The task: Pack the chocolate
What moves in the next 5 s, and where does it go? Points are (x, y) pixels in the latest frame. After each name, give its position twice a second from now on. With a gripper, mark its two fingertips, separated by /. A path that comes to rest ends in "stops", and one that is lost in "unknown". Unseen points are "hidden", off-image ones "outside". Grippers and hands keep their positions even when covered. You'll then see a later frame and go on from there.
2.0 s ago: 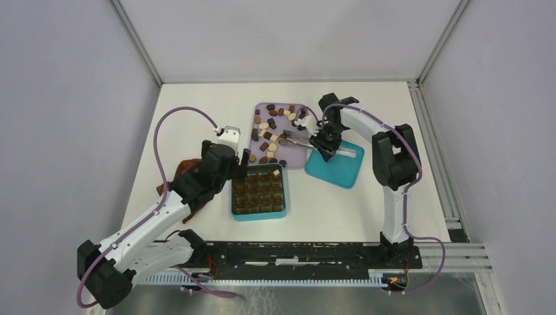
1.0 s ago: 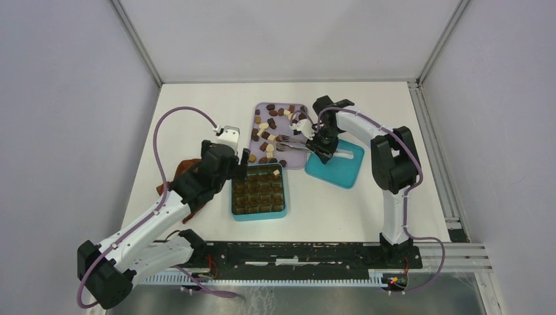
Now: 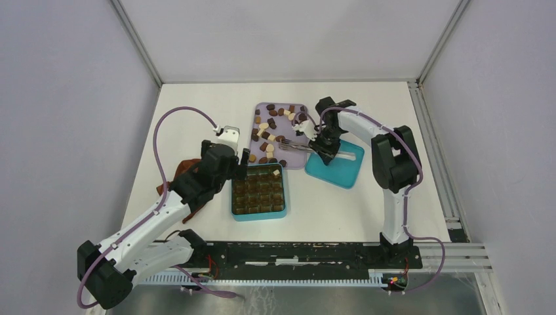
metal tongs with white handle: (318, 151) (324, 151) (313, 160) (303, 171) (301, 168) (301, 169) (313, 149) (320, 139) (319, 142) (316, 144) (313, 145)
dark chocolate piece: (285, 140) (289, 139) (274, 152) (265, 170) stops
robot's left gripper: (217, 158)/(242, 163) (214, 157)/(240, 161) (206, 155)/(233, 157) stops
robot's right gripper: (326, 163)/(327, 160) (331, 165)/(332, 162) (316, 178)/(316, 173) (312, 181)/(312, 177) (311, 180)/(311, 174) (310, 182)/(311, 175) (326, 163)/(328, 157) (324, 149)/(326, 145) (325, 157)/(328, 153) (321, 159)/(324, 154) (319, 159)/(321, 155)

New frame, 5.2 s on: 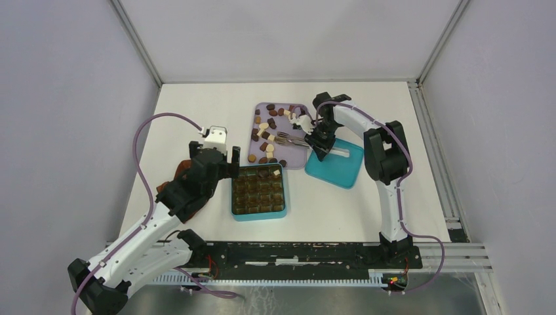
metal tongs with white handle: (313, 146) (316, 149) (312, 151) (308, 154) (303, 157) (291, 169) (288, 167) (287, 167) (291, 162) (302, 147) (306, 140)
round milk chocolate: (281, 138) (284, 142) (278, 144) (272, 147) (266, 150) (252, 167) (250, 166) (251, 172) stops
robot's left gripper: (208, 155)/(234, 158) (208, 155)/(234, 158) (208, 155)/(234, 158) (208, 155)/(234, 158) (205, 154)/(232, 156) (203, 154)/(230, 156) (203, 154)/(230, 155) (203, 154)/(230, 155) (205, 154)/(232, 156) (245, 142)/(259, 139) (281, 146)/(296, 132)
robot's right gripper: (320, 160)/(322, 156) (323, 163)/(325, 159) (323, 161)/(325, 157) (322, 161)/(324, 157) (311, 171)/(312, 166) (301, 183)/(301, 178) (297, 181)/(298, 176) (297, 182)/(298, 176) (297, 178)/(297, 172) (312, 160)/(313, 154) (305, 158)/(306, 152)

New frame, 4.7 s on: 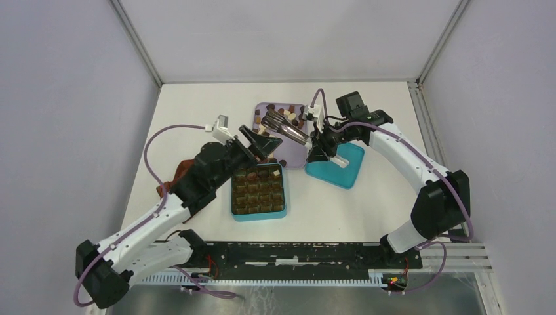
robot's left gripper: (269, 149)/(281, 139) (282, 144)/(297, 130) (291, 131)/(297, 122) (296, 131)/(298, 125) (297, 134)/(300, 128) (298, 135)/(300, 130) (297, 135)/(300, 130) (298, 134)/(301, 129) (298, 135)/(301, 128) (296, 139)/(304, 122) (267, 140)/(289, 134)
robot's right gripper: (307, 159)/(308, 154) (304, 158)/(306, 153) (305, 158)/(307, 153) (306, 159)/(310, 147) (303, 160)/(306, 147) (304, 159)/(306, 150) (304, 165)/(308, 149) (305, 159)/(308, 151) (306, 159)/(308, 151) (308, 157)/(310, 150) (318, 152)/(320, 145)

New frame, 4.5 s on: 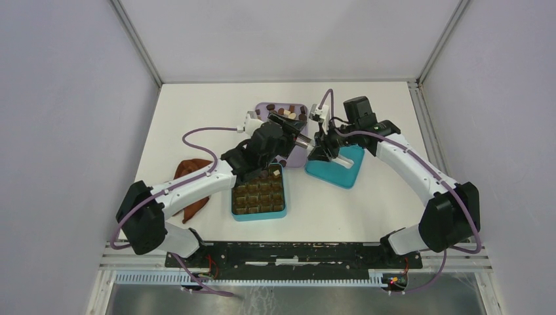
metal tongs with white handle: (311, 145) (316, 141) (322, 136) (315, 135) (308, 133) (305, 133) (307, 136) (310, 139) (299, 153) (285, 167) (277, 169)
brown square chocolate: hidden hidden (273, 125) (273, 125) (273, 125) (273, 126) (276, 128) (275, 129) (260, 147) (245, 167) (240, 172)
robot's left gripper: (296, 139)/(304, 122) (268, 140)/(289, 134) (214, 128)/(239, 129) (207, 145)/(232, 146) (208, 146)/(232, 148) (211, 147)/(234, 149) (211, 147)/(234, 149) (208, 145)/(232, 147) (201, 143)/(226, 143) (194, 142)/(220, 142) (193, 142)/(218, 141)
robot's right gripper: (308, 157)/(310, 150) (317, 152)/(320, 145) (322, 146)/(325, 141) (315, 144)/(319, 138) (308, 142)/(311, 136) (307, 142)/(310, 138) (309, 143)/(311, 140) (314, 146)/(315, 143) (304, 163)/(305, 158) (290, 178)/(290, 174) (283, 178)/(283, 173)

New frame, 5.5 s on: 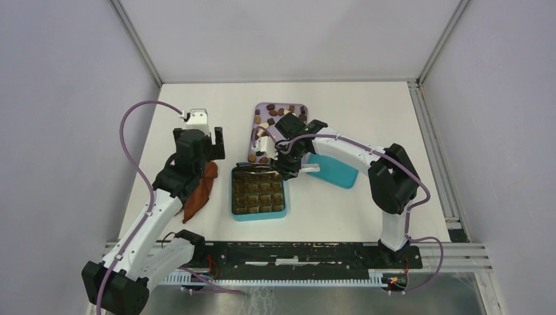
metal tongs with white handle: (278, 168) (284, 160) (318, 136) (313, 144) (309, 143) (304, 142) (303, 141) (303, 140) (305, 140) (310, 144) (314, 152)
robot's right gripper: (283, 179)/(284, 171) (288, 170)/(289, 163) (319, 145)/(322, 139) (315, 153)/(318, 148) (311, 152)/(313, 146) (307, 152)/(310, 146) (305, 151)/(308, 145) (307, 150)/(310, 144) (308, 150)/(310, 145) (312, 154)/(315, 149) (317, 163)/(318, 157)

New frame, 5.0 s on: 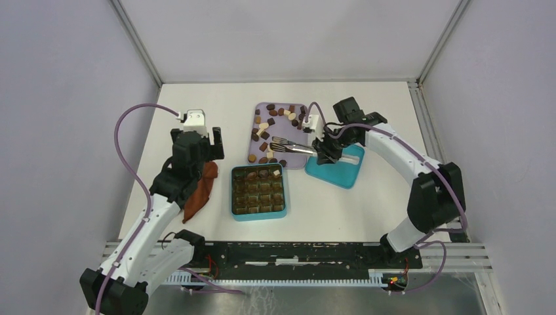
metal tongs with white handle: (314, 152) (316, 171) (317, 179) (315, 178) (313, 177) (318, 165) (327, 158) (325, 156) (318, 155) (313, 155) (313, 155)
white square chocolate: (275, 145) (276, 169) (277, 180) (275, 180) stops
robot's left gripper: (192, 142)/(217, 140) (194, 142)/(220, 142) (197, 142)/(224, 143) (199, 143)/(226, 143) stops
robot's right gripper: (317, 162)/(318, 157) (323, 186)/(322, 180) (322, 187)/(322, 181) (319, 187)/(319, 181) (318, 188)/(318, 179) (321, 177)/(321, 169) (333, 166)/(335, 158) (322, 153)/(324, 146) (315, 159)/(316, 151) (311, 156)/(312, 149) (310, 148)/(312, 144)

